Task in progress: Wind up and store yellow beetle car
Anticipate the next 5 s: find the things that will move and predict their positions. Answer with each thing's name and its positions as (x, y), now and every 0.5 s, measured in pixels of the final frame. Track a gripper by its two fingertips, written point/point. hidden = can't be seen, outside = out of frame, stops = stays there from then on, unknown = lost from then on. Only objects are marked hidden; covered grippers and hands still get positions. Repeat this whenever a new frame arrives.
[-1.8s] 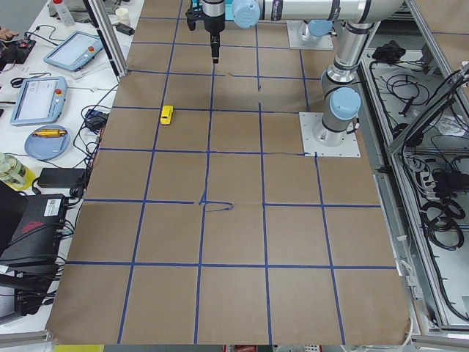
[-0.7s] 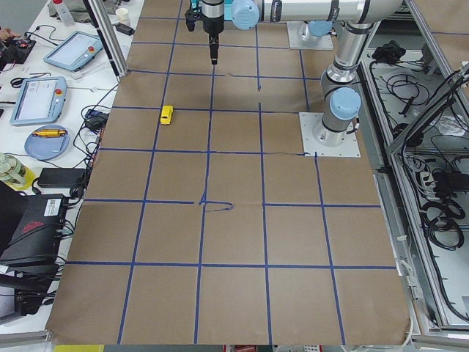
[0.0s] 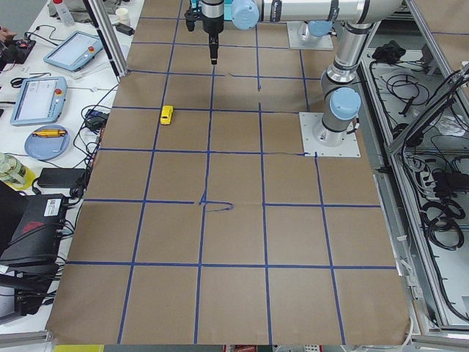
robot's left gripper: (214, 65)/(214, 50) (214, 65)/(214, 50) (214, 65)/(215, 50) (209, 68)/(213, 54) (182, 82)/(197, 73) (166, 94)/(185, 92) (159, 98)/(177, 99) (158, 104)/(175, 105) (157, 112)/(174, 113) stops

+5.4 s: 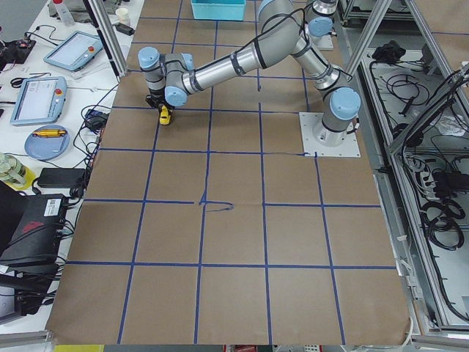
yellow toy beetle car: (166, 114) (165, 116) (165, 117) (164, 121) (163, 127) (162, 132) hidden hidden hidden hidden (185, 34)
robot's left gripper: (161, 113)/(171, 114) (162, 114)/(170, 114) (162, 116)/(170, 116) (161, 122)/(169, 122) (160, 128)/(168, 129) (159, 133)/(167, 133) (159, 133)/(167, 134) (156, 133)/(170, 134) (154, 132)/(171, 133) (153, 130)/(171, 130) (157, 109)/(175, 103)

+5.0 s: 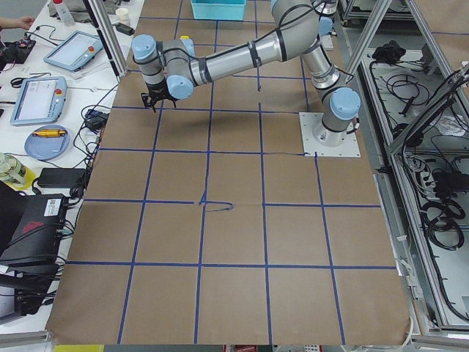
robot's left gripper: (156, 111)/(175, 106) (168, 74)/(182, 62) (195, 53)/(198, 38) (220, 60)/(221, 45) (221, 62)/(222, 47) (219, 61)/(220, 47) stops
robot's right gripper: outside outside (219, 8)/outside (208, 17)/(195, 9) (198, 28)/(183, 22) (192, 33)/(178, 28) (192, 37)/(178, 33) (192, 36)/(185, 35) (196, 26)/(188, 24) outside outside

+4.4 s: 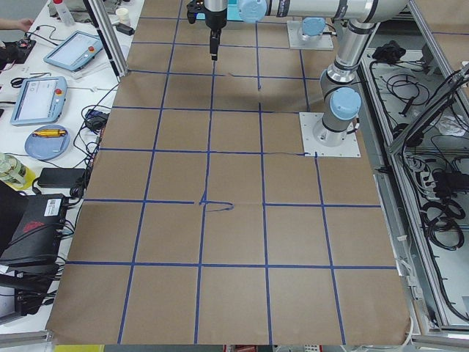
robot's right gripper: (206, 0)/outside outside outside outside (221, 2)/(215, 2) (222, 0)/(210, 0) outside outside outside outside outside

